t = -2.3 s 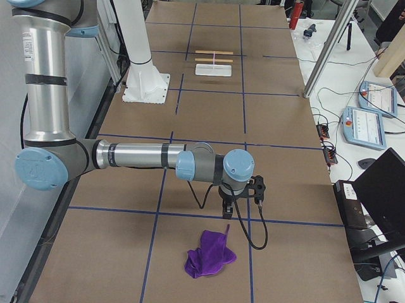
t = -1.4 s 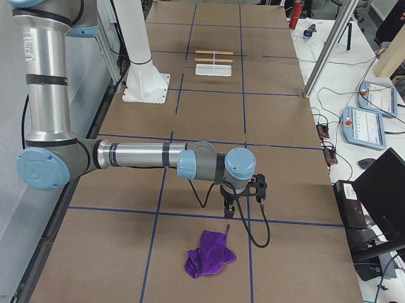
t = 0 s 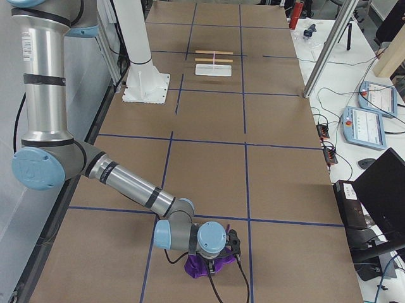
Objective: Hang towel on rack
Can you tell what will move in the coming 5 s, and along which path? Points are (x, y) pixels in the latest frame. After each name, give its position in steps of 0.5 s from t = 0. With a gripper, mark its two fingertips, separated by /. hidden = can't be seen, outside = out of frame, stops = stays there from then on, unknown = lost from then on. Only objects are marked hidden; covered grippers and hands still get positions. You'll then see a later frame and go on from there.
purple towel: (210, 254) (210, 254) (210, 254) (210, 255) (209, 256) (245, 229) (282, 201) (297, 154) (294, 112) (276, 78) (264, 68)
robot's left gripper: outside outside outside outside outside outside outside outside outside/(247, 1) (251, 6)/(250, 7) (252, 14)/(255, 11)
robot's right gripper: (205, 243)/(209, 267) (206, 249)/(211, 273) (202, 254)/(206, 278) (202, 257)/(204, 277) (205, 265)/(205, 267) (228, 244)/(229, 246) (274, 199)/(274, 200) (298, 142)/(298, 143) (294, 105)/(294, 107) (270, 70)/(270, 71) (244, 50)/(245, 51)

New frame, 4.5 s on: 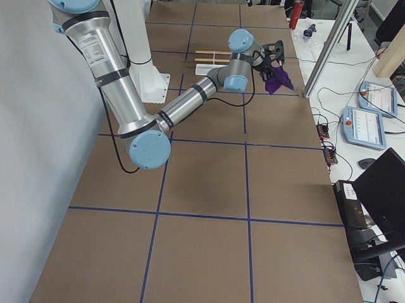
purple towel: (277, 79) (265, 69) (252, 58) (241, 49) (239, 47) (239, 45) (239, 45) (239, 45) (237, 48) (235, 54) (232, 60)
robot's left gripper: (250, 6)/(249, 7) (252, 13)/(254, 10) (247, 26)/(253, 20) (239, 36)/(246, 28) (234, 39)/(241, 32) (233, 40)/(239, 33) (232, 41)/(238, 34) (234, 40)/(236, 37) stops
robot's right gripper: (272, 72)/(272, 74) (246, 51)/(246, 52) (237, 44)/(237, 45) (234, 41)/(234, 43) (232, 39)/(232, 40) (232, 39)/(232, 40) (232, 38)/(232, 40) (232, 38)/(232, 40) (232, 39)/(232, 40) (231, 33)/(232, 44) (229, 31)/(231, 49)

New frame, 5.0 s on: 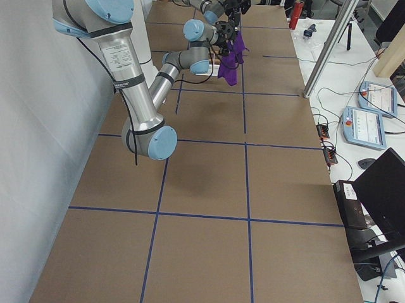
purple towel: (232, 60) (232, 53) (229, 53) (227, 53) (221, 52) (215, 50) (215, 51) (215, 60) stops
robot's left gripper: (235, 37)/(235, 37) (234, 36)/(234, 36) (229, 41)/(230, 40) (223, 46)/(223, 46) (216, 41)/(216, 41) (215, 31)/(215, 31) (217, 30)/(217, 30) (218, 32)/(218, 34) (220, 25)/(219, 31) (229, 13)/(227, 21) (236, 4)/(232, 11)
robot's right gripper: (229, 32)/(231, 50) (240, 55)/(241, 73) (243, 88)/(246, 104) (240, 111)/(245, 126) (237, 129)/(243, 143) (235, 133)/(241, 147) (235, 134)/(241, 149) (232, 137)/(237, 152) (226, 158)/(233, 173) (222, 178)/(228, 197) (226, 188)/(232, 209)

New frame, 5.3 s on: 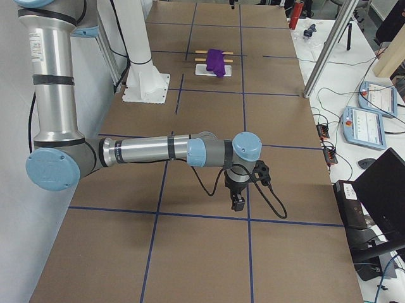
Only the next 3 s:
robot's right gripper: (229, 186)/(235, 207) (229, 184)/(232, 206) (228, 187)/(231, 209) (227, 189)/(229, 212) stops

